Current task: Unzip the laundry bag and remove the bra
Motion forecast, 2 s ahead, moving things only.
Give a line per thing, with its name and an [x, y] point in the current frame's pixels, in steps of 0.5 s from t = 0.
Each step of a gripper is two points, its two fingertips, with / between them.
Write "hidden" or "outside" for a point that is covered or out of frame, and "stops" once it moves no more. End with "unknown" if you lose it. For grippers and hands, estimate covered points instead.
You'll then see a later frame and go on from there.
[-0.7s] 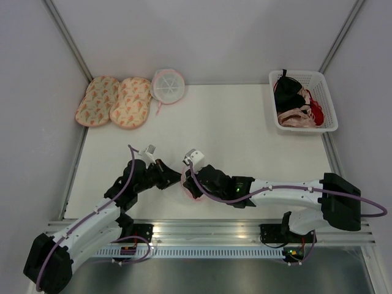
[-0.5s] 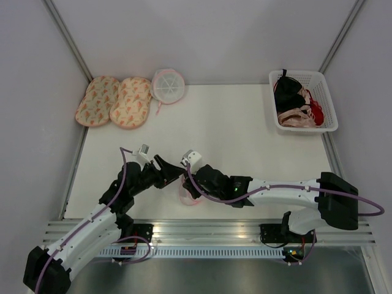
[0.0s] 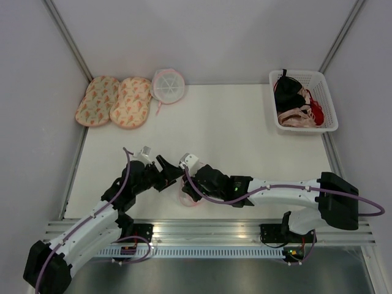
round white mesh laundry bag with pink trim: [195, 185] [188, 184] [191, 185] [200, 183] [205, 182]
robot's left gripper: [176, 179]/[185, 171] [183, 181]/[193, 178] [182, 185]/[188, 184] [189, 184]/[189, 184] [192, 183]/[192, 183]
robot's right gripper: [182, 189]/[182, 189] [180, 197]/[181, 196] [184, 190]/[191, 177] [217, 153]/[236, 147] [221, 150]/[240, 145]

